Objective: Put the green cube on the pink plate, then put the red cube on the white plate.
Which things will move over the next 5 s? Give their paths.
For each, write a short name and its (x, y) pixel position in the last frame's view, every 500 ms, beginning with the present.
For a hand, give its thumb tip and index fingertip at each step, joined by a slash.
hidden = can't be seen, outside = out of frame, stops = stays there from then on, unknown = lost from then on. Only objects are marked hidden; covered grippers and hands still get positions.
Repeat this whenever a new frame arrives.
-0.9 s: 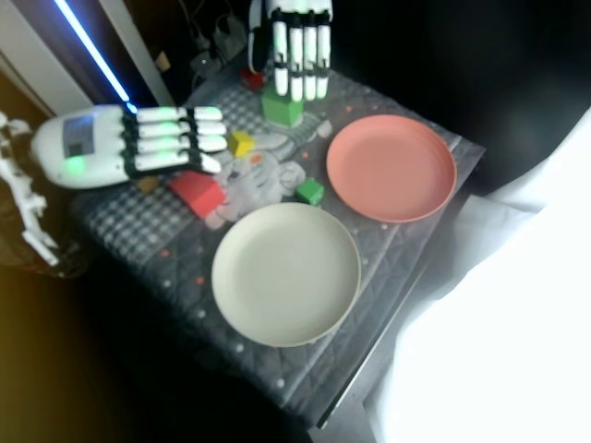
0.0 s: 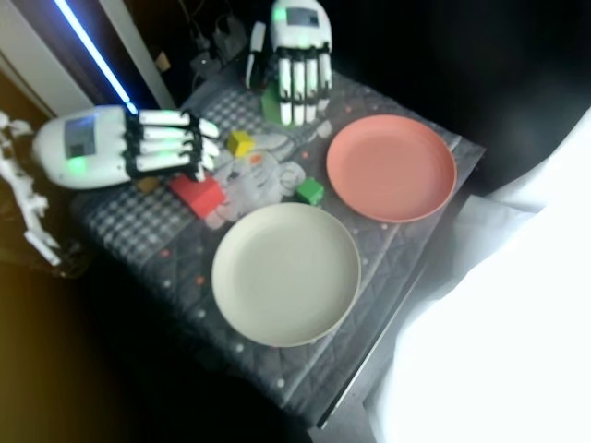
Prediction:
large green cube: (283, 104) (294, 94) (313, 84) (359, 109) (371, 145) (372, 161) stops
large red cube: (198, 191) (198, 191) (198, 191) (198, 191) (198, 191) (198, 191) (198, 191) (198, 191) (198, 191) hidden (248, 208)
left robot hand: (185, 134)/(218, 133) (185, 134)/(218, 134) (187, 135)/(219, 135) (187, 136)/(216, 137) (187, 137)/(216, 137) (188, 137)/(217, 136) (198, 145)/(232, 141) (197, 161)/(229, 159) (197, 173)/(226, 171) (208, 169)/(234, 164) (242, 183)/(269, 176)
right robot hand: (249, 88)/(286, 124) (268, 81)/(302, 112) (291, 70)/(325, 98) (334, 109)/(379, 129) (345, 138)/(389, 165) (327, 133)/(401, 163) (298, 83)/(379, 93) (278, 48)/(352, 38) (271, 33)/(340, 13) (277, 34)/(344, 14) (279, 35)/(346, 14)

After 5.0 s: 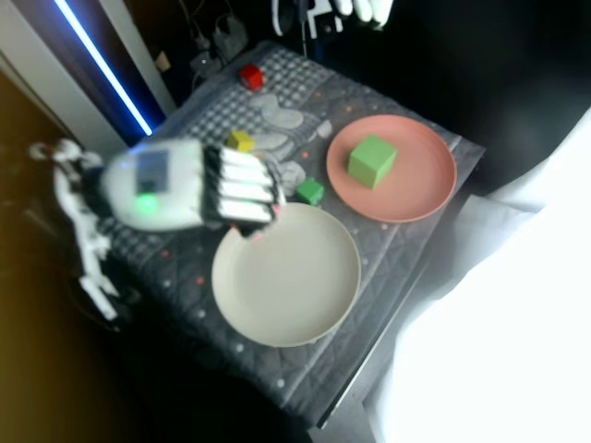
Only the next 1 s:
large red cube: (253, 212) (277, 257) (285, 251)
left robot hand: (247, 187)/(274, 180) (275, 234)/(304, 229) (288, 210)/(331, 209)

